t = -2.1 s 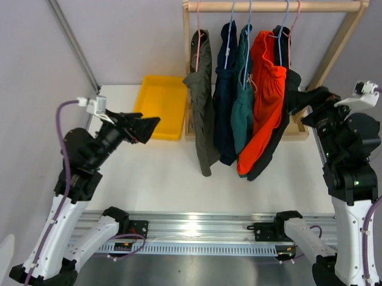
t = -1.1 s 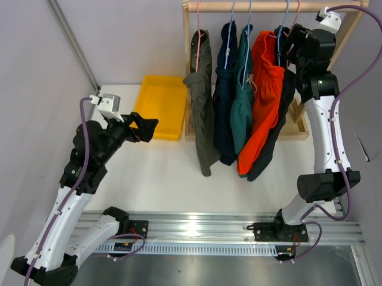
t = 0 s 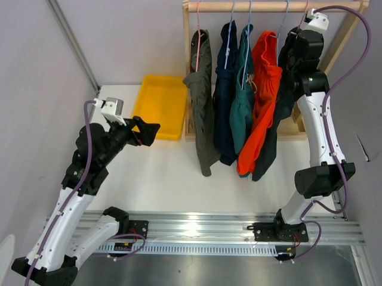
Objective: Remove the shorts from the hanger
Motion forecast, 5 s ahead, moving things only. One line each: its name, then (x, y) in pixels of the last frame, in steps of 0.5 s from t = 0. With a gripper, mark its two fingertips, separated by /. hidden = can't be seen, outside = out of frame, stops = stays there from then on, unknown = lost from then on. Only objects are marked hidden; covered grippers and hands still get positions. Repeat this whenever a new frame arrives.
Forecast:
black shorts: (281, 102) (291, 97) (299, 120) (296, 130) (301, 112) (293, 112) (277, 120) (258, 126) (188, 133) (146, 113) (140, 92)
pink wire hanger: (298, 37) (325, 40) (337, 66) (330, 79) (329, 82) (319, 89) (313, 119) (313, 155) (309, 130) (310, 82) (319, 52)
orange shorts: (262, 101) (264, 102) (268, 102) (268, 101) (267, 101) (265, 102) (263, 103) (261, 105) (258, 108) (261, 107) (263, 106)
robot's left gripper: (138, 120)/(159, 124) (169, 115)/(188, 127) (251, 147)/(266, 171) (292, 165)/(307, 192) (297, 154)/(305, 164) (271, 180)/(279, 190) (249, 177)/(258, 185) (269, 82)/(282, 87) (170, 94)/(182, 100) (97, 72)/(112, 71) (119, 55)/(131, 55)
robot's right gripper: (289, 49)/(290, 49) (319, 40)/(320, 40) (326, 71)/(327, 71) (315, 80)/(315, 80) (318, 86)/(318, 86) (314, 81)/(315, 81) (315, 74)/(316, 74) (300, 139)/(301, 139) (305, 117)/(306, 118) (300, 66)/(300, 66) (320, 43)/(320, 44)

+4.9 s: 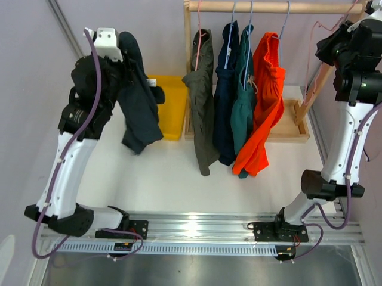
black shorts: (138, 97) (148, 82) (154, 99) (158, 109) stops
pink wire hanger: (321, 54) (314, 49) (314, 49) (320, 50) (318, 51) (315, 51) (315, 51) (315, 51) (319, 51) stops
orange shorts: (263, 106) (263, 106) (263, 106) (263, 106) (263, 106) (263, 106) (262, 106) (260, 106) (258, 104) (271, 102) (274, 109)
blue wire hanger: (279, 42) (279, 42) (279, 42) (279, 42) (279, 42) (279, 42) (279, 42) (276, 42) (273, 39) (289, 51) (296, 62)
robot's left gripper: (118, 62)/(131, 63) (138, 34)/(148, 34) (154, 79)/(162, 78) (157, 96)/(175, 95) (133, 73)/(156, 71) (133, 100)/(155, 100) (133, 103)/(155, 103) (137, 104)/(158, 104) (178, 107)/(197, 121) (255, 142)/(266, 168) (290, 148)/(292, 152)
robot's right gripper: (321, 44)/(321, 44) (309, 47)/(310, 47) (309, 48)/(309, 49) (303, 51)/(323, 64) (326, 54)/(351, 70) (280, 43)/(299, 54) (263, 52)/(279, 59) (271, 54)/(271, 54) (268, 49)/(268, 49) (285, 52)/(285, 53) (290, 68)/(290, 68)

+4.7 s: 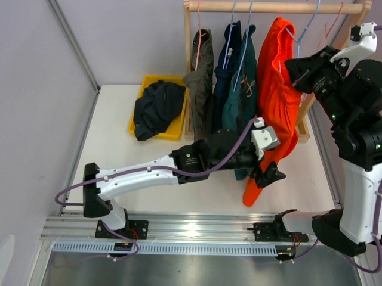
orange shorts: (276, 104) (273, 113) (264, 123) (251, 133) (245, 147) (209, 126) (174, 106) (158, 104) (161, 111) stops
blue wire hanger: (295, 57) (297, 66) (300, 81) (305, 102) (303, 92) (304, 76) (305, 61) (304, 52) (303, 52) (305, 51) (307, 51)
robot's left gripper: (274, 149)/(285, 175) (289, 152)/(289, 152) (245, 201)/(245, 201) (274, 87)/(274, 87) (239, 179)/(239, 179) (122, 110)/(122, 110) (125, 45)/(125, 45) (140, 33)/(140, 33) (144, 66)/(163, 64) (129, 76)/(154, 81) (138, 115)/(160, 121)
robot's right gripper: (289, 60)/(290, 60) (291, 70)/(291, 70) (294, 68)/(294, 69) (305, 116)/(306, 116) (295, 77)/(295, 77) (311, 49)/(311, 49) (304, 47)/(305, 47) (297, 51)/(308, 58) (296, 54)/(316, 67) (259, 41)/(279, 49) (236, 47)/(255, 55)

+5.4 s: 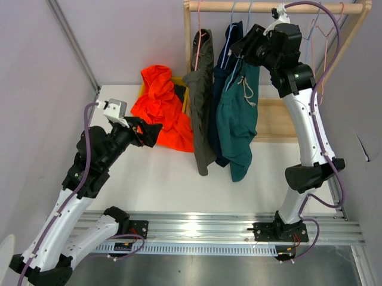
teal shorts: (239, 107) (245, 101) (251, 98) (253, 108) (255, 114) (243, 124) (234, 124) (213, 140) (153, 157) (129, 138) (141, 118)
blue wire hanger: (242, 48) (253, 47) (265, 49) (269, 61) (277, 66) (281, 79) (299, 107) (303, 103) (287, 63) (287, 52) (281, 52)
robot's left gripper: (140, 118)/(161, 124) (155, 122)/(174, 131) (213, 133)/(227, 155) (261, 129)/(274, 152) (269, 147)/(269, 147) (232, 185)/(232, 185) (237, 79)/(237, 79) (210, 136)/(210, 136) (136, 118)/(136, 118) (122, 58)/(122, 58) (138, 50)/(149, 51)
robot's right gripper: (232, 47)/(241, 51) (238, 51)/(238, 51) (260, 41)/(261, 42) (265, 58)/(265, 58) (267, 60)/(268, 60) (277, 63)/(278, 63) (299, 103)/(300, 103) (302, 97)/(302, 97) (282, 49)/(282, 50) (286, 39)/(287, 39) (279, 48)/(279, 48)

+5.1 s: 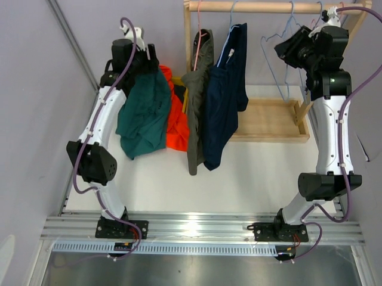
navy shorts: (225, 95) (225, 95) (225, 95) (225, 95) (225, 95) (233, 99) (245, 106) (241, 107) (245, 107) (256, 104) (267, 99)
blue wire hanger: (229, 42) (229, 42) (229, 42) (229, 42) (227, 42) (238, 44) (254, 48) (254, 56) (264, 58) (277, 62) (288, 64)
robot's left gripper: (142, 62)/(158, 62) (139, 55)/(161, 56) (120, 88)/(143, 92) (136, 116)/(155, 122) (146, 121)/(164, 128) (169, 120)/(186, 132) (225, 134)/(238, 156) (257, 141)/(257, 141) (240, 169)/(240, 169) (249, 139)/(249, 139) (261, 146)/(261, 146)
robot's right gripper: (277, 47)/(283, 51) (284, 40)/(305, 52) (232, 42)/(254, 50) (214, 48)/(234, 56) (214, 50)/(215, 50) (228, 45)/(229, 45) (240, 53)/(241, 53) (241, 61)/(242, 61) (250, 55)/(251, 55) (275, 55)/(275, 55) (274, 60)/(275, 60)

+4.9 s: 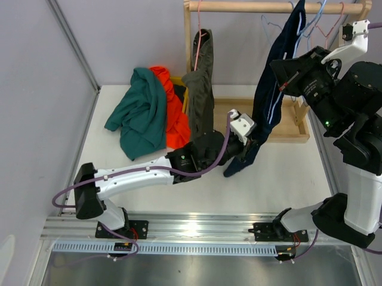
navy shorts: (269, 95) (259, 116) (245, 100) (222, 147) (170, 202) (107, 104) (129, 107) (143, 110) stops
blue wire hanger: (289, 63) (283, 73) (286, 112) (289, 82) (267, 57) (264, 51) (262, 51) (262, 51) (263, 51) (263, 51) (266, 51)
robot's left gripper: (258, 139)/(258, 139) (253, 167)/(253, 167) (247, 62)/(247, 62) (244, 155)/(244, 155) (143, 125)/(143, 125) (84, 67)/(84, 67) (125, 33)/(125, 33) (128, 57)/(148, 55) (117, 67)/(142, 69) (134, 100)/(155, 104) (140, 104)/(160, 110)
robot's right gripper: (274, 61)/(275, 61) (270, 62)/(270, 63) (276, 105)/(276, 105) (266, 62)/(266, 63) (256, 55)/(257, 55) (253, 48)/(254, 48) (252, 54)/(253, 55) (255, 59)/(272, 70) (213, 48)/(231, 56) (191, 50)/(208, 58) (186, 54)/(186, 54)

